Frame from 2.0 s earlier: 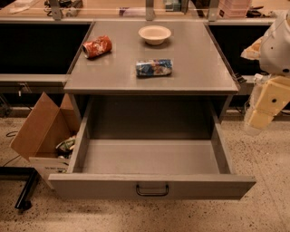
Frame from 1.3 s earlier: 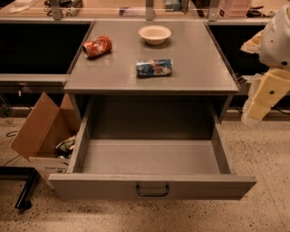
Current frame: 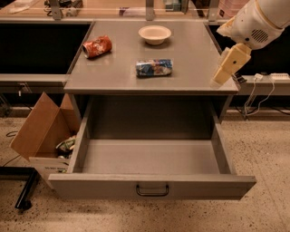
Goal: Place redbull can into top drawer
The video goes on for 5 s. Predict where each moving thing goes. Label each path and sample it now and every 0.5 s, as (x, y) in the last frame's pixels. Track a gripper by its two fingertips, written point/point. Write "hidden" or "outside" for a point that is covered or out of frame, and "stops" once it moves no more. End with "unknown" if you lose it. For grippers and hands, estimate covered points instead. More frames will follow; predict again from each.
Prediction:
robot gripper: (214, 86)/(217, 31) (207, 81)/(214, 30) (194, 73)/(208, 29) (182, 72)/(198, 33) (177, 72)/(192, 34) (169, 74)/(183, 38) (160, 75)/(174, 41) (157, 76)/(166, 51) (153, 78)/(159, 61) (153, 77)/(157, 62) (158, 75)/(162, 60)

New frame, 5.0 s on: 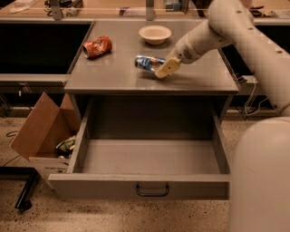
blue and silver Red Bull can: (153, 64) (160, 62) (164, 64) (163, 77) (161, 82) (161, 100) (162, 119) (161, 122) (159, 127) (156, 133) (155, 136)
robot gripper: (158, 75)/(162, 60) (165, 75)/(169, 59) (169, 77)/(174, 61) (169, 91)/(174, 73) (167, 97)/(173, 78) (168, 113)/(173, 95) (170, 130)/(174, 114) (169, 133)/(173, 117) (167, 137)/(171, 122) (164, 143)/(168, 128) (163, 146)/(167, 131)

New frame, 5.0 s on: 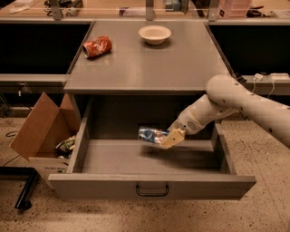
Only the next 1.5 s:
blue and silver Red Bull can: (155, 136) (157, 143) (157, 149) (157, 147)
robot gripper: (163, 146)/(167, 131) (161, 149)/(168, 128) (167, 152)/(175, 121) (174, 150)/(181, 117)

